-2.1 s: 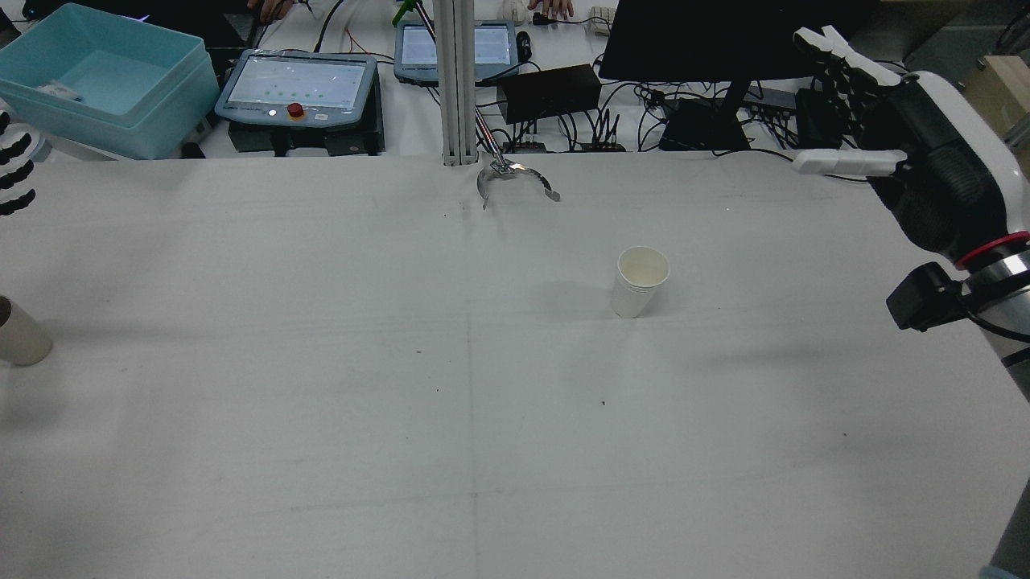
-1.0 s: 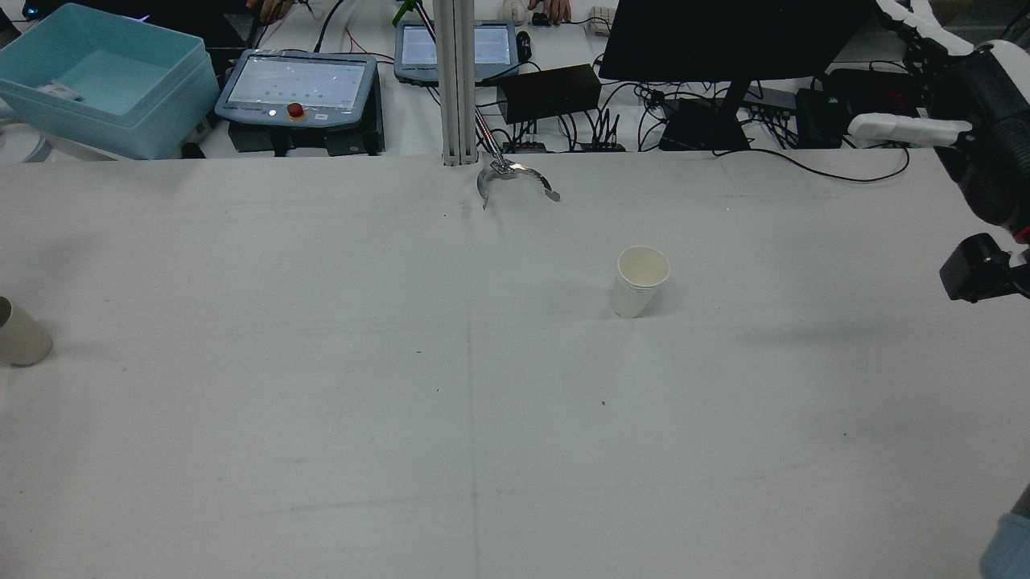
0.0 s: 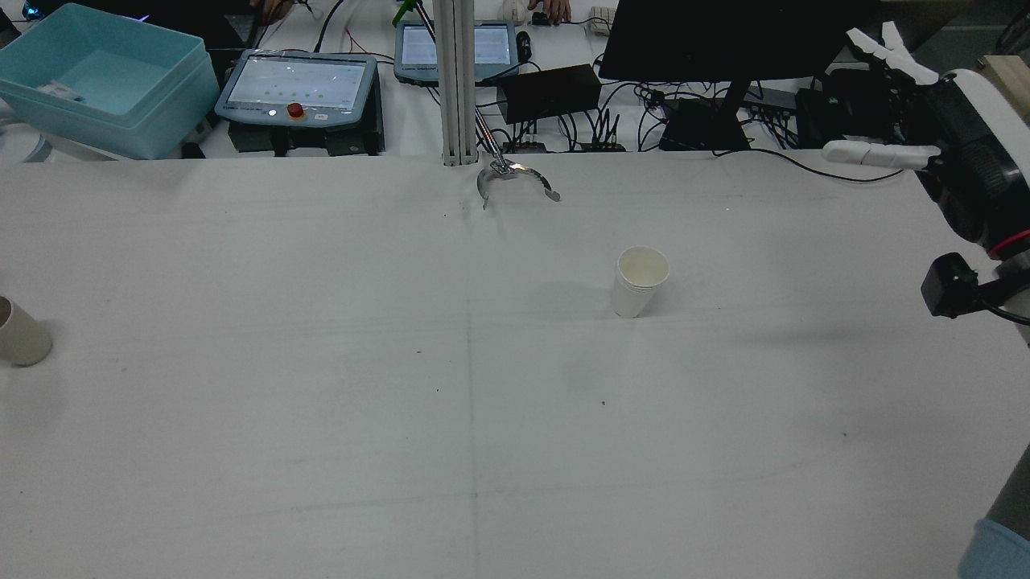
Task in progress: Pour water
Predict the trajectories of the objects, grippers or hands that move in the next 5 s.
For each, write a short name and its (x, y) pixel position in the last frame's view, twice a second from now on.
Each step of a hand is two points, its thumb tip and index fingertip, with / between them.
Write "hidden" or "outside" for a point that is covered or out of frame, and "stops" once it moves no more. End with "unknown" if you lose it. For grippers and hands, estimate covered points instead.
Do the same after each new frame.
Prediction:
beige cup: (15, 331) (15, 331) (15, 331) (15, 331) (15, 331) (14, 331) (12, 330) (6, 326) (16, 300) stops
left robot hand: outside outside outside (0, 370)/(13, 244) (2, 371)/(21, 249) (7, 366)/(29, 256) (17, 349)/(30, 259) (16, 338)/(31, 253) (33, 316)/(48, 228) stops
right robot hand: (824, 150)/(848, 32) (820, 157)/(841, 38) (812, 159)/(831, 43) (808, 161)/(827, 46) (805, 163)/(822, 49) (804, 165)/(820, 51) (803, 167)/(819, 53) (786, 176)/(803, 65) (748, 192)/(766, 91) (712, 235)/(733, 140) (677, 279)/(700, 191)
human hand on the left: (283, 10)/(266, 23) outside (328, 31)/(312, 40) (327, 26)/(311, 37) (325, 24)/(304, 34) (317, 30)/(290, 36) (303, 43)/(267, 47) stops

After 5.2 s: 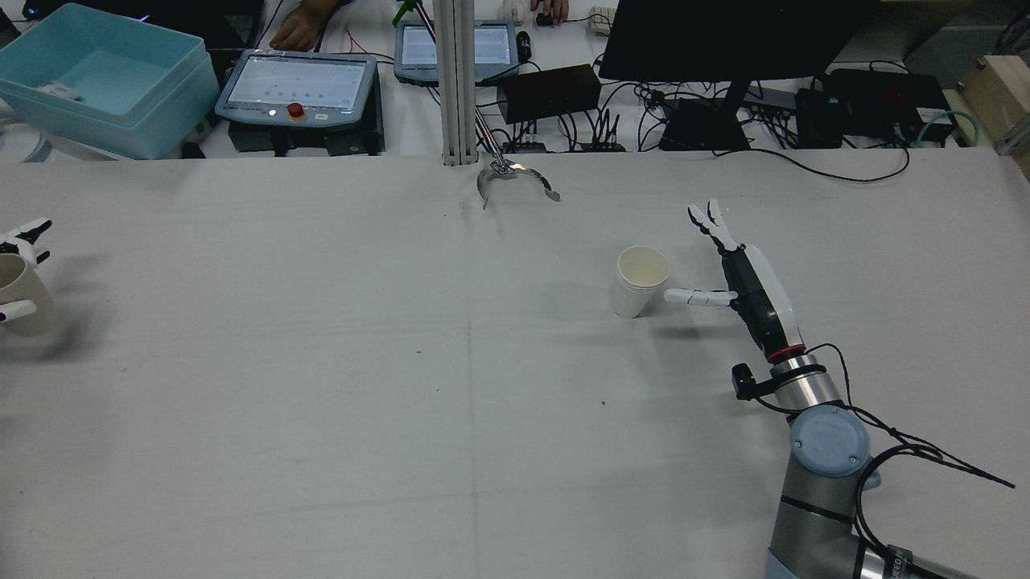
beige cup: (19, 294) (16, 297) (13, 300) (10, 302) (10, 304) (15, 298) (22, 290) (151, 256) (282, 276) (406, 301) (417, 308)
stacked white paper cups: (639, 281) (639, 281) (639, 281) (639, 281) (639, 280) (637, 284) (636, 287) (653, 236) (660, 218) (663, 202) (622, 134)
left robot hand: (35, 307)/(51, 222) (31, 310)/(47, 224) (27, 312)/(43, 227) (24, 314)/(40, 228) (23, 314)/(39, 230) (29, 309)/(46, 224) (38, 303)/(56, 216) (174, 271)/(193, 190) (305, 295)/(326, 210) (429, 325)/(451, 237) (440, 334)/(464, 244)
right robot hand: (665, 294)/(689, 207) (653, 295)/(675, 212) (641, 297)/(662, 217) (626, 298)/(647, 222) (613, 295)/(624, 238) (609, 292)/(623, 244) (605, 288)/(627, 248) (624, 239)/(646, 199) (629, 221)/(652, 179) (630, 205)/(655, 161) (574, 157)/(604, 81)

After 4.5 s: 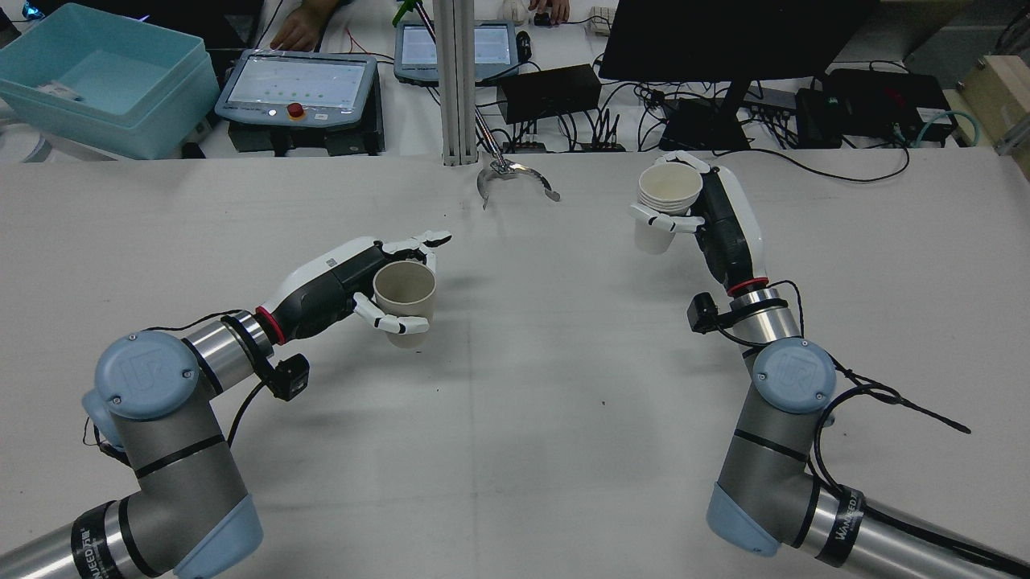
beige cup: (406, 301) (417, 308) (421, 310) (422, 308) (422, 304) (341, 245) (190, 214) (51, 252) (2, 284) stops
stacked white paper cups: (665, 204) (624, 137) (524, 108) (493, 153) (467, 204) (577, 111) (719, 85) (755, 121) (750, 160) (746, 187) (748, 196)
left robot hand: (428, 325)/(451, 236) (439, 333)/(463, 243) (442, 336)/(468, 246) (443, 333)/(465, 245) (443, 330)/(462, 245) (363, 266)/(386, 180) (215, 227)/(234, 147) (65, 259)/(80, 182) outside (3, 293)/(0, 222) (5, 293)/(0, 222)
right robot hand: (633, 207)/(657, 164) (577, 159)/(606, 84) (485, 151)/(503, 50) (465, 201)/(469, 100) (451, 255)/(440, 155) (542, 152)/(551, 55) (673, 102)/(700, 32) (716, 125)/(743, 77) (717, 160)/(742, 120) (718, 187)/(741, 149) (721, 196)/(744, 156)

